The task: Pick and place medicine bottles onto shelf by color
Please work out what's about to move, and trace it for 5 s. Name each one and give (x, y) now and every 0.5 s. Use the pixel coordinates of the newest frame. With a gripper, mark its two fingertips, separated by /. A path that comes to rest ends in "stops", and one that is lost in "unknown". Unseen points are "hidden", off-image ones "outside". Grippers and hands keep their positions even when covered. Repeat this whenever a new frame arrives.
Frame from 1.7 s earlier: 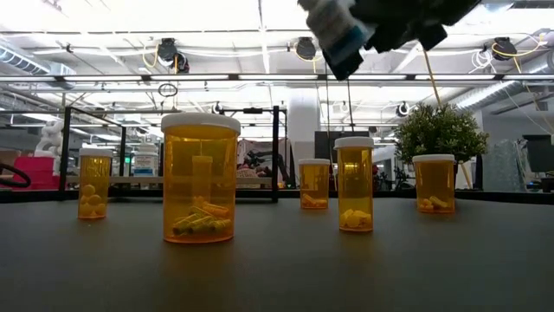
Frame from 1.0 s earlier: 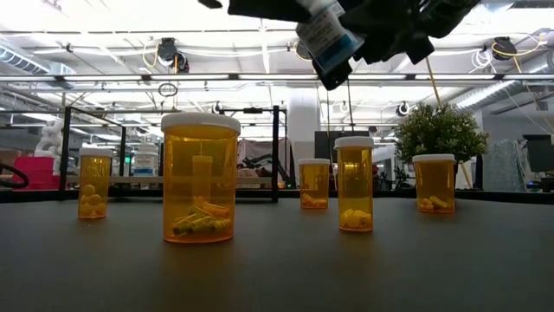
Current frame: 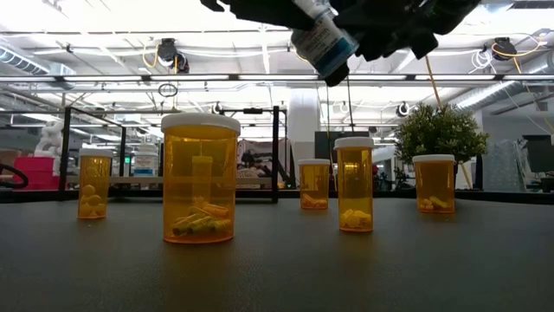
white medicine bottle with blue label: (322, 36) (254, 40) (185, 56) (150, 86) (139, 116) (128, 144) (126, 152) (128, 156) (124, 157) stops
left gripper: (313, 27)/(309, 26) (247, 31)/(244, 25) (181, 48)/(183, 42) (149, 80)/(154, 73) (138, 112)/(145, 105) (128, 141)/(135, 134) (126, 149)/(133, 142) (130, 154)/(135, 146) stops
right gripper: (333, 20)/(319, 66) (333, 40)/(334, 54) (337, 43)/(343, 45) (339, 40)/(344, 44) (338, 38)/(343, 42) (336, 34)/(341, 39) stops

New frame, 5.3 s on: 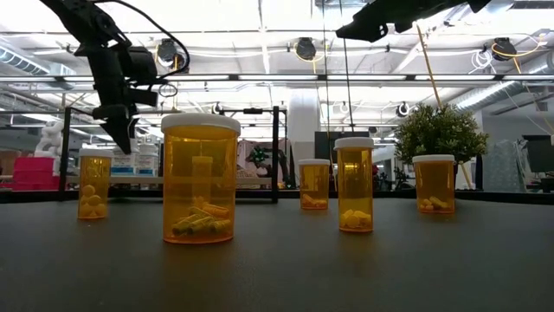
left gripper: (129, 155)/(134, 147) (130, 155)/(136, 147) (135, 149)/(141, 144) (136, 132)/(143, 129) (126, 130)/(131, 125) (120, 155)/(126, 142) (121, 156)/(126, 143) (122, 158)/(126, 145) (125, 164)/(129, 151) (130, 167)/(133, 155) (141, 159)/(143, 152)

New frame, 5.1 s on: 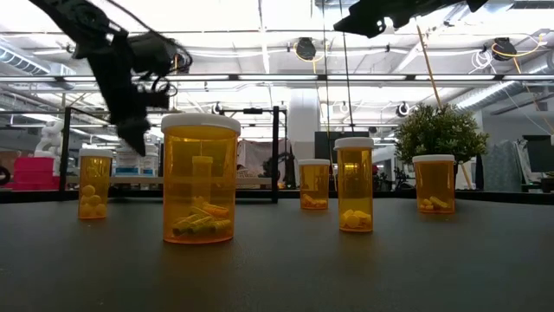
small amber pill bottle: (314, 184) (314, 184) (314, 184) (314, 184) (314, 184) (314, 184) (314, 184) (314, 183) (314, 179) (310, 157) (309, 147)
left gripper: (143, 157)/(145, 152) (165, 132)/(167, 128) (188, 108)/(190, 105) (194, 102)/(197, 100) (198, 99)/(202, 96) (200, 98)/(204, 95) (201, 97)/(205, 93) (210, 87)/(215, 83) (224, 72)/(227, 67) (233, 61)/(233, 48) (257, 88)/(258, 78)
right gripper: (333, 26)/(338, 30) (321, 39)/(326, 43) (310, 51)/(314, 55) (303, 86)/(307, 90) (303, 120)/(308, 123) (305, 149)/(306, 148) (311, 169)/(311, 162) (313, 174)/(313, 166) (310, 170)/(311, 163) (308, 150)/(310, 143) (307, 140)/(309, 133)

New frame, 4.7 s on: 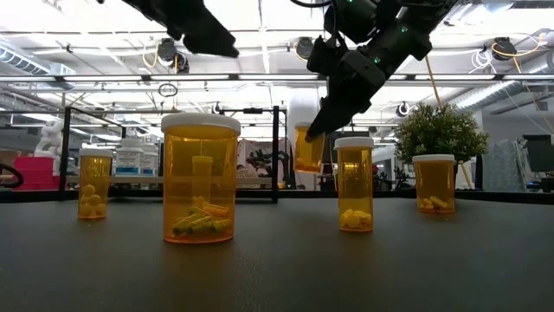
small amber pill bottle: (309, 147) (309, 147) (304, 144) (302, 142) (304, 144) (305, 147) (305, 147) (305, 147) (309, 149) (321, 162) (327, 176)
left gripper: (238, 56)/(235, 40) (272, 111)/(276, 108) (290, 119)/(294, 115) (298, 126)/(303, 122) (296, 133)/(301, 129) (300, 134)/(305, 130) (299, 134)/(305, 131) (297, 136)/(302, 133) (286, 145)/(290, 141) (273, 153)/(277, 150) (281, 148)/(286, 145)
right gripper: (307, 140)/(309, 133) (306, 140)/(308, 133) (302, 136)/(305, 130) (299, 135)/(302, 129) (301, 137)/(304, 131) (304, 139)/(306, 133) (304, 140)/(306, 133) (304, 139)/(306, 133) (307, 141)/(309, 135) (322, 152)/(320, 144) (333, 154)/(324, 150)

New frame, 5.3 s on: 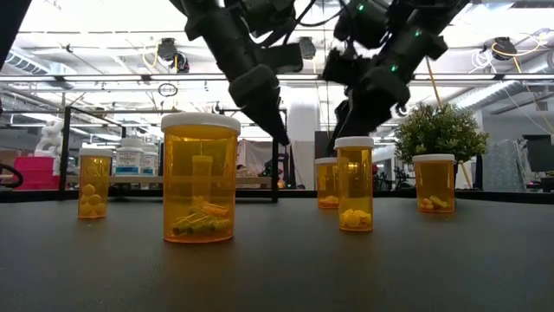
left gripper: (285, 146)/(290, 142) (310, 148)/(314, 143) (335, 151)/(338, 145) (340, 156)/(343, 147) (329, 145)/(335, 138) (322, 133)/(330, 128) (326, 135)/(336, 128) (334, 158)/(339, 150) (332, 156)/(339, 148) (334, 159)/(340, 151) (335, 168)/(339, 159)
right gripper: (338, 156)/(326, 153) (348, 116)/(344, 116) (358, 76)/(361, 78) (359, 68)/(364, 71) (359, 68)/(364, 71) (361, 69)/(365, 73) stops

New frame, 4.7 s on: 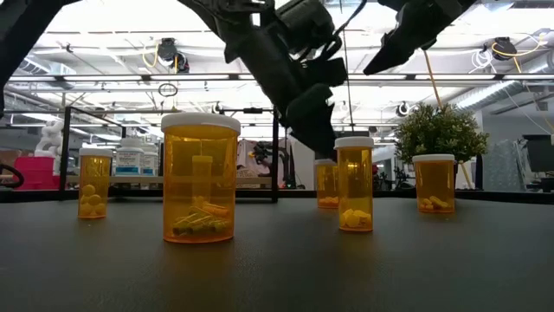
small amber pill bottle: (330, 184) (329, 184) (329, 184) (330, 183) (329, 167) (300, 106) (257, 77) (213, 83) (190, 120) (180, 152) (178, 160)
left gripper: (338, 163)/(341, 154) (334, 171)/(338, 163) (331, 179)/(336, 172) (332, 179)/(336, 173) (329, 161)/(334, 155) (299, 102)/(304, 95) (257, 74)/(258, 68) (216, 79)/(209, 75) (193, 116)/(183, 113) (184, 149)/(173, 145) (182, 158)/(172, 154)

